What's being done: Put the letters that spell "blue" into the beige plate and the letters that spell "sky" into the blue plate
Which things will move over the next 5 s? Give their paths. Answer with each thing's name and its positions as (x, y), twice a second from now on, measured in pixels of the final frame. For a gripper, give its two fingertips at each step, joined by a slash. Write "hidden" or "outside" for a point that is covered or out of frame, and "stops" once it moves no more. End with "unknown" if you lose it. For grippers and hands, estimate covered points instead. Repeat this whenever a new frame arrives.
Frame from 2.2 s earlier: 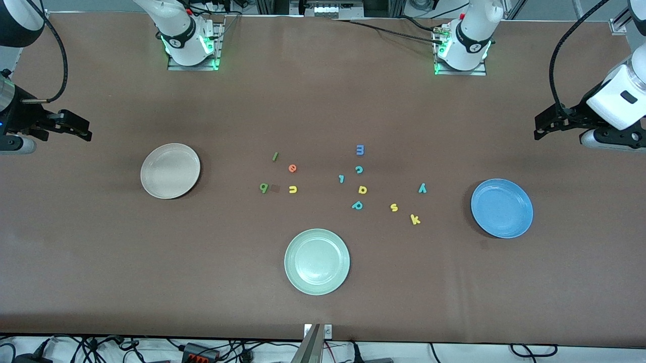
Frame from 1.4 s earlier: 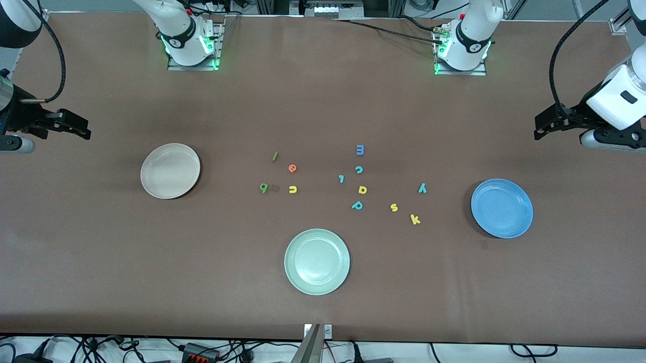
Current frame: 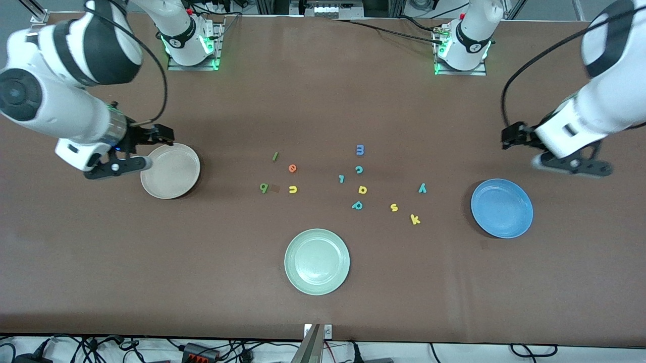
robot's left gripper: (505, 146)/(542, 152) (455, 178)/(486, 185) (423, 209)/(452, 211) (409, 215)/(435, 215) (406, 218)/(425, 218) (409, 219)/(418, 219) (414, 219)/(421, 219) (471, 209)/(478, 211) (488, 198)/(495, 199) (477, 193)/(496, 197) (444, 186)/(470, 194)
robot's right gripper: (136, 150)/(170, 143) (178, 164)/(208, 156) (233, 159)/(261, 159) (257, 153)/(279, 157) (266, 152)/(281, 157) (269, 153)/(278, 156) (269, 153)/(277, 156) (272, 155)/(274, 156) (265, 166)/(267, 166) (199, 172)/(201, 172) (168, 167)/(173, 168)

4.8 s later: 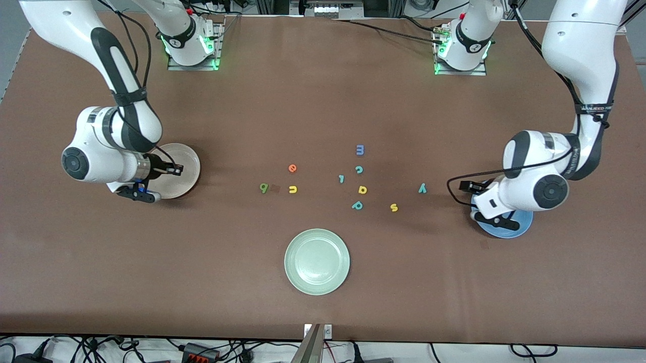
teal letter y: (422, 189) (422, 189) hidden hidden hidden hidden hidden hidden hidden (499, 201) (499, 201)
robot's left gripper: (462, 188)/(488, 195) (423, 186)/(448, 194) (409, 182)/(434, 190) (412, 185)/(427, 189) (420, 190)/(425, 191) (424, 193)/(427, 194) (464, 200)/(468, 201) (501, 195)/(505, 196) (478, 193)/(500, 202) (417, 198)/(445, 202) (388, 209)/(415, 205)
robot's right gripper: (177, 168)/(179, 168) (163, 172)/(177, 174) (189, 188)/(216, 184) (226, 183)/(253, 183) (245, 186)/(267, 193) (257, 187)/(272, 192) (258, 186)/(273, 191) (262, 187)/(269, 189) (256, 190)/(263, 192) (198, 179)/(205, 180) (177, 164)/(184, 164)

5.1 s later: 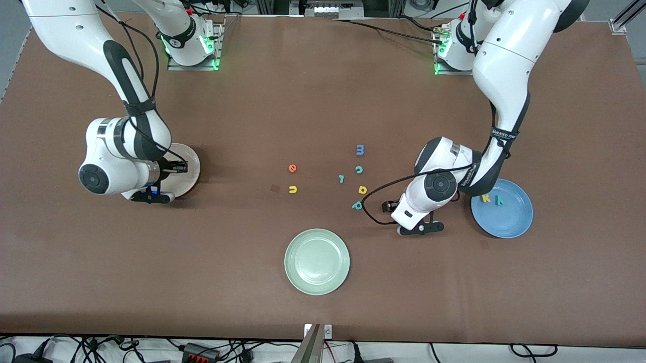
robot's left gripper: (388, 209)/(413, 206) (385, 208)/(404, 206) (390, 206)/(398, 206) (394, 208)/(400, 208) (455, 205)/(462, 206) (504, 207)/(510, 209) (490, 207)/(512, 213) (500, 197)/(533, 207) (519, 169)/(557, 174) (548, 142)/(589, 145) (540, 135)/(580, 139)
robot's right gripper: (178, 164)/(185, 164) (169, 167)/(186, 168) (204, 172)/(230, 169) (252, 173)/(278, 172) (281, 166)/(305, 163) (284, 168)/(302, 165) (285, 169)/(299, 166) (285, 169)/(298, 167) (286, 171)/(293, 170) (242, 183)/(250, 183) (190, 176)/(198, 176)

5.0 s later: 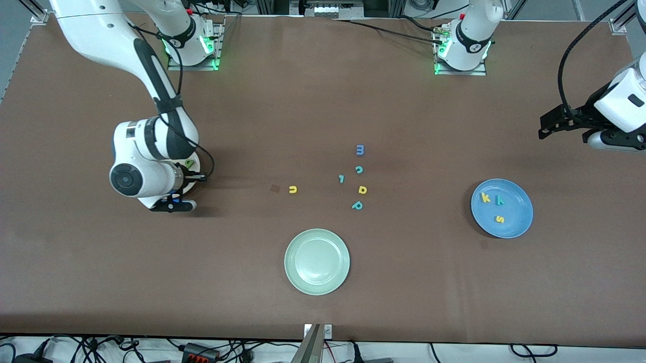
robot's right gripper: (191, 176)/(198, 176) (168, 167)/(175, 166) (157, 173)/(182, 172) (199, 190)/(227, 190) (252, 190)/(279, 191) (281, 187)/(304, 186) (287, 187)/(305, 186) (289, 190)/(305, 189) (291, 192)/(299, 191) (281, 199)/(289, 199) (218, 192)/(226, 192)

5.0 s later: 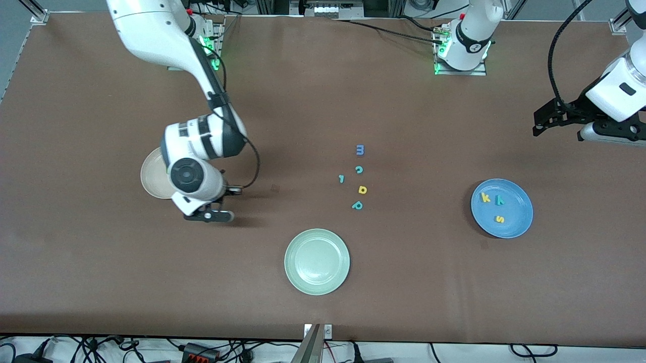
robot's right gripper: (219, 192)/(227, 192) (177, 169)/(185, 169) (160, 160)/(167, 159) (144, 164)/(165, 164) (112, 168)/(141, 170) (66, 170)/(101, 172) (28, 166)/(67, 168) (28, 162)/(69, 163) (37, 140)/(76, 141) (43, 129)/(82, 131) (42, 129)/(81, 130)

